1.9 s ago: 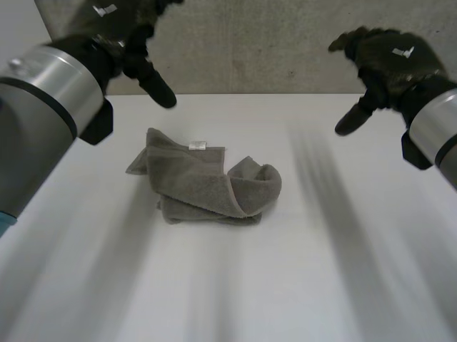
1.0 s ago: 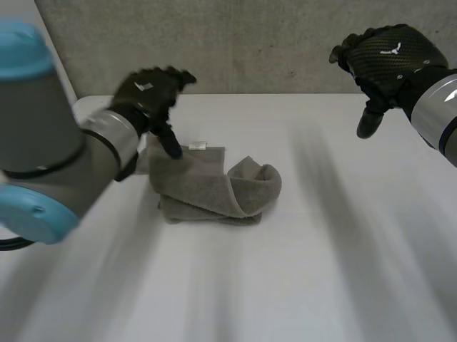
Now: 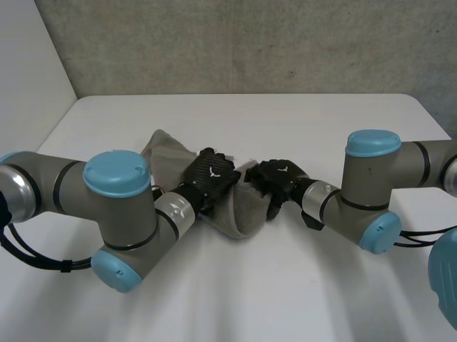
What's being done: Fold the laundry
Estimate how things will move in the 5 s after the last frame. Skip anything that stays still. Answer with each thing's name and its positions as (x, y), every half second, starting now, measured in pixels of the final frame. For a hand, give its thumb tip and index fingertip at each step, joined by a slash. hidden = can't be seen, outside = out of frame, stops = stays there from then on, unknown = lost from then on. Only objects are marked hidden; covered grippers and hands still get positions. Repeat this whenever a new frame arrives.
gray towel: (206, 182) (231, 86) (238, 200) (245, 215) (246, 216) (247, 217) (247, 218) (238, 222) (230, 225) (227, 218) (226, 198)
left hand: (217, 202)/(239, 175) outside (168, 223)/(180, 168) (177, 210)/(198, 140) (202, 206)/(228, 161) (217, 201)/(243, 173) (218, 191)/(233, 173) (150, 219)/(163, 200) (96, 239)/(107, 221) (76, 230)/(85, 213) (74, 227)/(83, 212)
right hand: (271, 217)/(246, 179) (324, 51)/(307, 41) (309, 240)/(279, 210) (336, 260)/(307, 227) (333, 266)/(305, 233) (332, 270)/(304, 238) (332, 271)/(303, 239) (340, 283)/(302, 237) (346, 293)/(299, 234) (347, 275)/(320, 239) (353, 239)/(332, 218)

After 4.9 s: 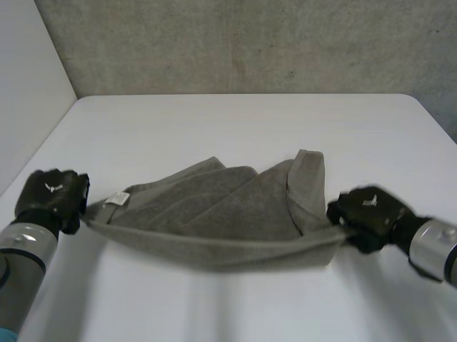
gray towel: (226, 214) (227, 137) (227, 59) (220, 110) (218, 163) (225, 169) (236, 192) (245, 209) (270, 156) (275, 144) (287, 151)
left hand: (74, 227)/(83, 212) outside outside (106, 187)/(111, 175) (89, 180)/(94, 167) (64, 183)/(70, 170) (57, 200)/(64, 187) (79, 184)/(85, 171) (73, 68)/(77, 58) (123, 108)/(128, 69) (197, 185)/(208, 123)
right hand: (353, 239)/(332, 218) outside outside (314, 197)/(293, 177) (329, 208)/(314, 192) (378, 202)/(364, 188) (409, 204)/(388, 189) (385, 195)/(361, 178) (383, 82)/(369, 63) (372, 89)/(357, 67) (375, 106)/(358, 84)

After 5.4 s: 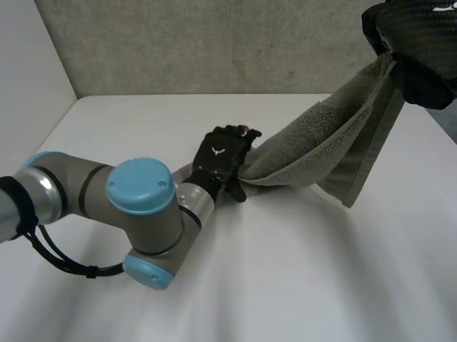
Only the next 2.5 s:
gray towel: (314, 145) (319, 141) (335, 139) (330, 149) (277, 167) (247, 228)
left hand: (242, 199)/(259, 134) (236, 198)/(250, 144) (225, 189)/(235, 148) (206, 173)/(217, 152) (159, 135)/(174, 115) (161, 197)/(173, 182)
right hand: (397, 76)/(379, 53) (407, 64)/(390, 40) (427, 37)/(415, 15) (438, 34)/(427, 18) (421, 80)/(406, 63) (369, 168)/(356, 157)

